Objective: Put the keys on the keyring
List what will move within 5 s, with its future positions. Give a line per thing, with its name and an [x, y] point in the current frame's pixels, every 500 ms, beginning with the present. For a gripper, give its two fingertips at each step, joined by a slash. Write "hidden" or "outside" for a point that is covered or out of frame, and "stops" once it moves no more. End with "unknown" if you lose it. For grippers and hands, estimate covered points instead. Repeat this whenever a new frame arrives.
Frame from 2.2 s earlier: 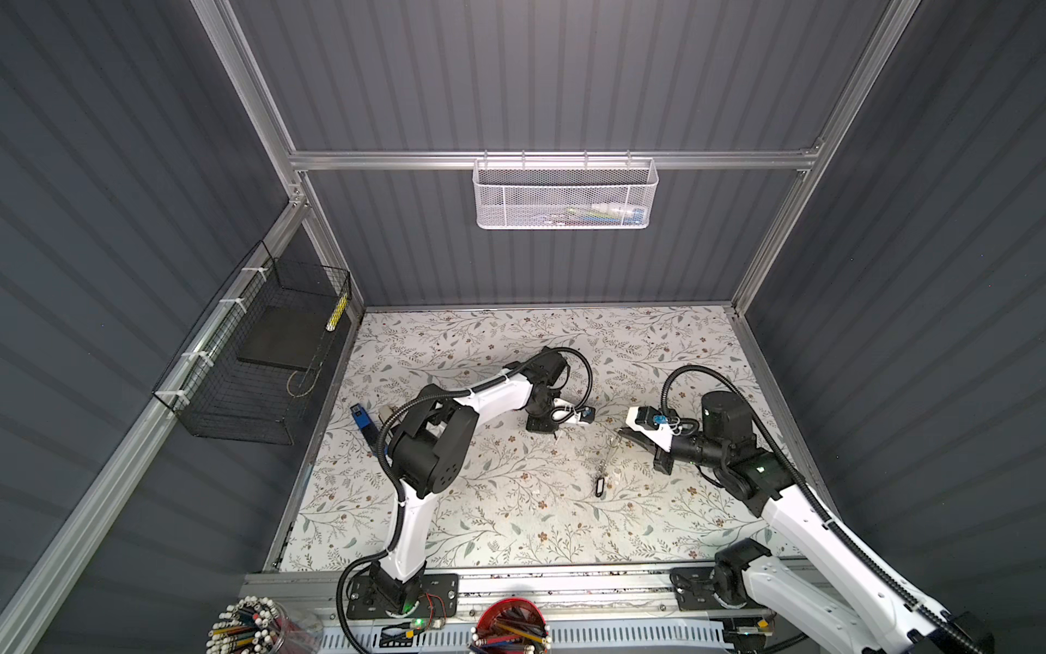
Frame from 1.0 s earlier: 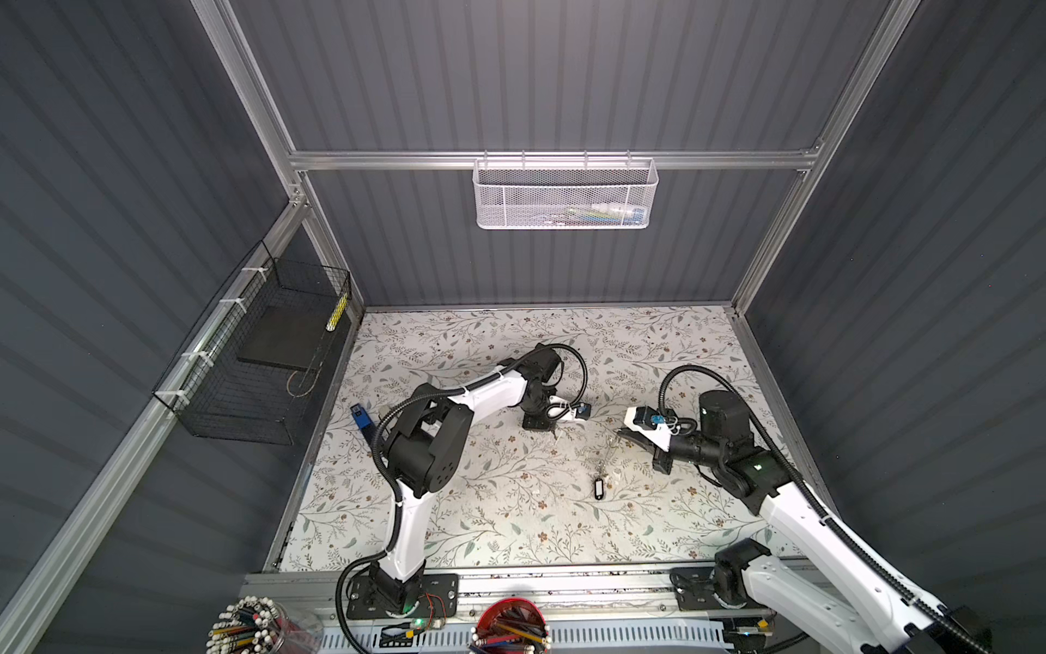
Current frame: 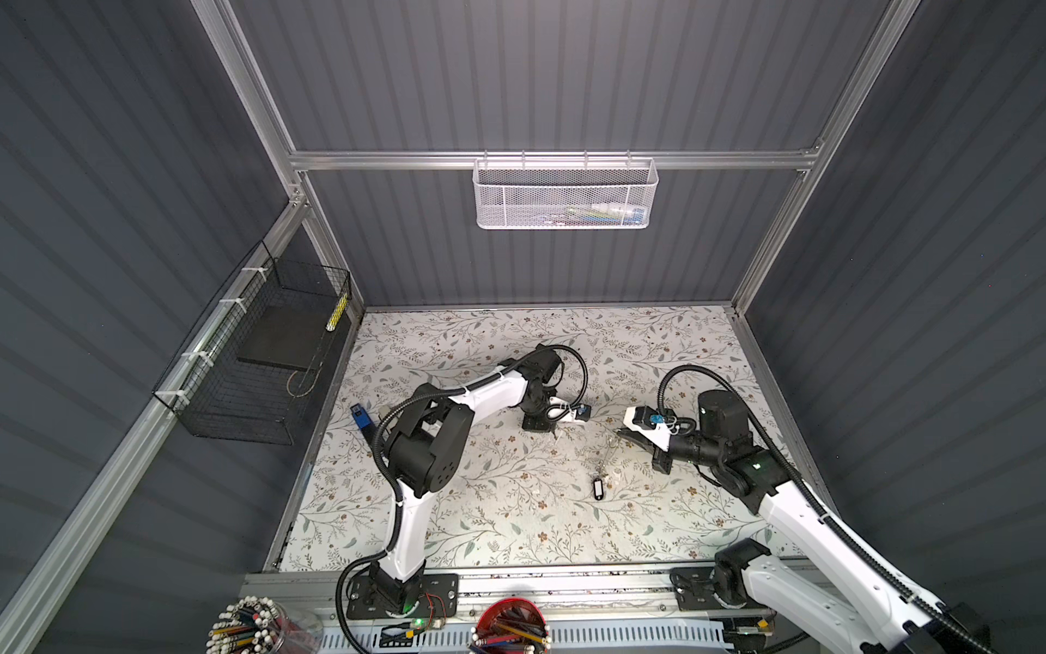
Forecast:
key with green tag: [552, 430] [552, 421] [551, 405] [561, 400] [569, 404] [581, 411] [588, 414] stops
metal keyring plate: [611, 455] [611, 455] [611, 455] [602, 458] [598, 454] [596, 439] [593, 434] stops
key with black tag: [598, 487] [599, 487] [600, 486] [594, 486] [589, 479] [588, 462] [584, 463] [581, 470] [584, 462] stops
robot's left gripper: [554, 423]/[553, 428] [553, 427]/[553, 428] [555, 394]/[555, 394] [566, 393]/[566, 393] [572, 390]/[572, 390] [587, 398]/[587, 398] [596, 399]/[596, 399] stops
robot's right gripper: [619, 433]/[619, 433] [619, 433]/[619, 433] [618, 431]/[618, 431] [605, 440]/[605, 440] [608, 431]/[608, 431] [603, 422]/[603, 422] [603, 410]/[604, 410] stops

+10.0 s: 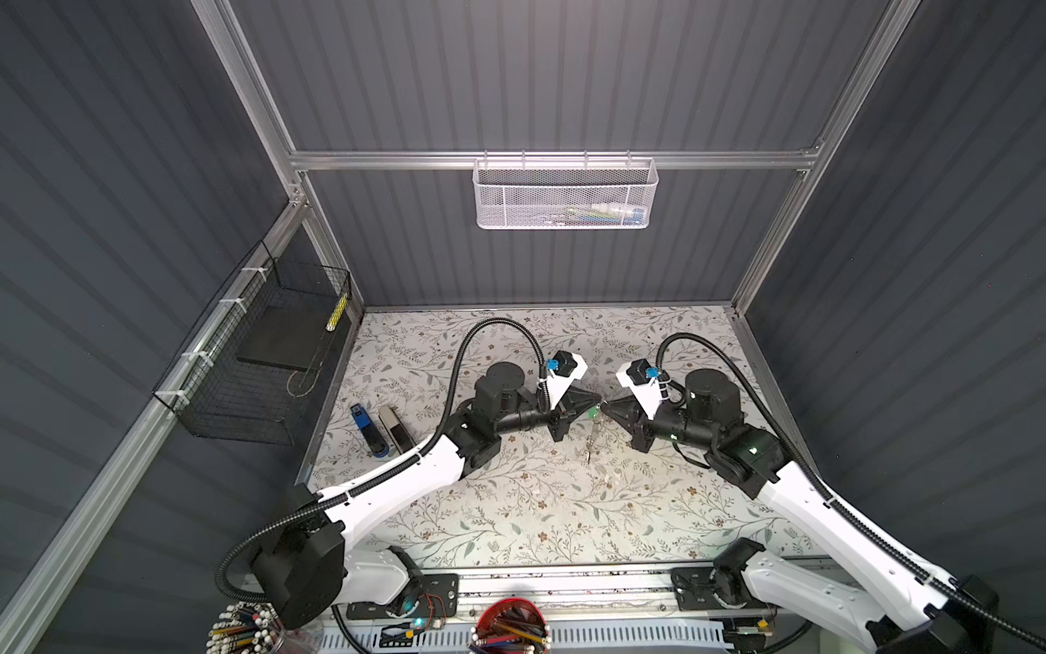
key with black tag: [588, 455] [579, 464] [582, 459] [581, 468] [580, 476] [580, 478] [581, 474] [583, 463] [580, 448] [581, 444] [592, 437]
robot's left gripper: [597, 396]/[598, 396] [595, 396]/[595, 396] [594, 396]/[594, 396] [593, 394]/[593, 394] [576, 380]/[576, 380] [584, 386]/[584, 386] [595, 400]/[595, 400] [597, 396]/[597, 396] stops

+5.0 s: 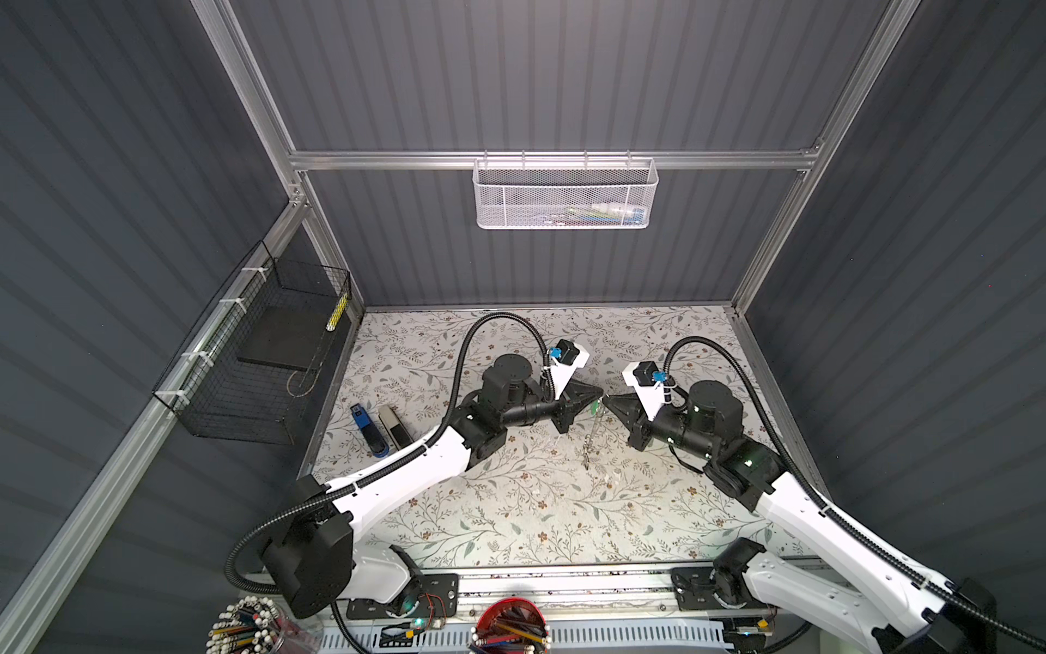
key with black tag: [592, 437] [592, 450] [595, 439] [582, 466] [604, 448] [586, 451] [593, 456] [596, 452] [595, 451] [583, 458] [586, 457]

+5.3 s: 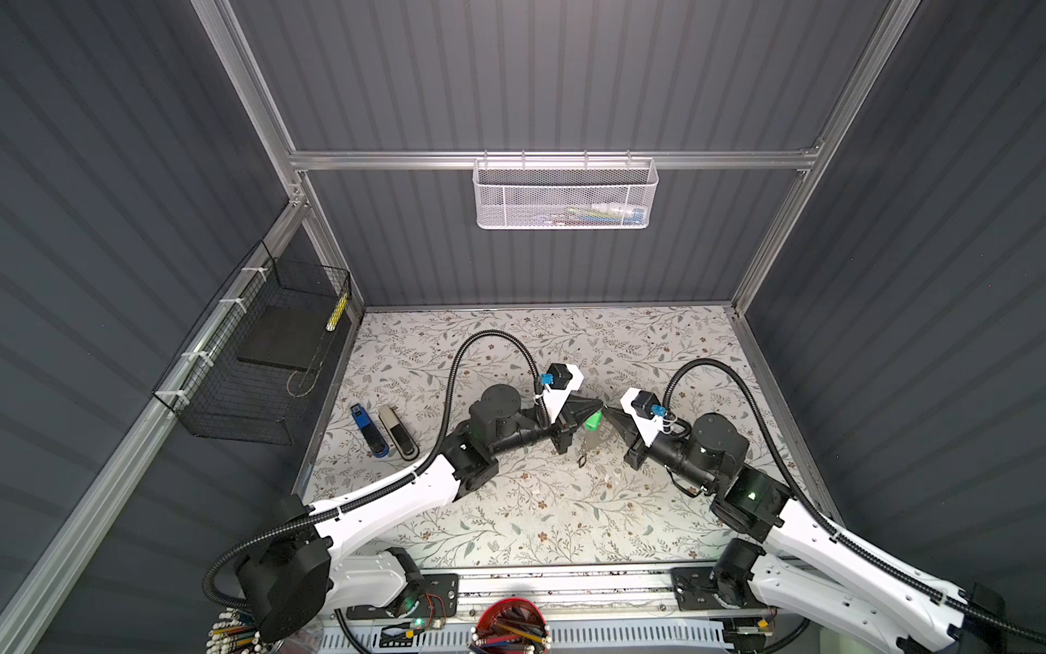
key with black tag: [582, 459] [576, 465] [583, 458] [582, 468] [579, 476] [575, 484] [584, 466] [588, 451] [586, 454] [581, 462] [577, 466]

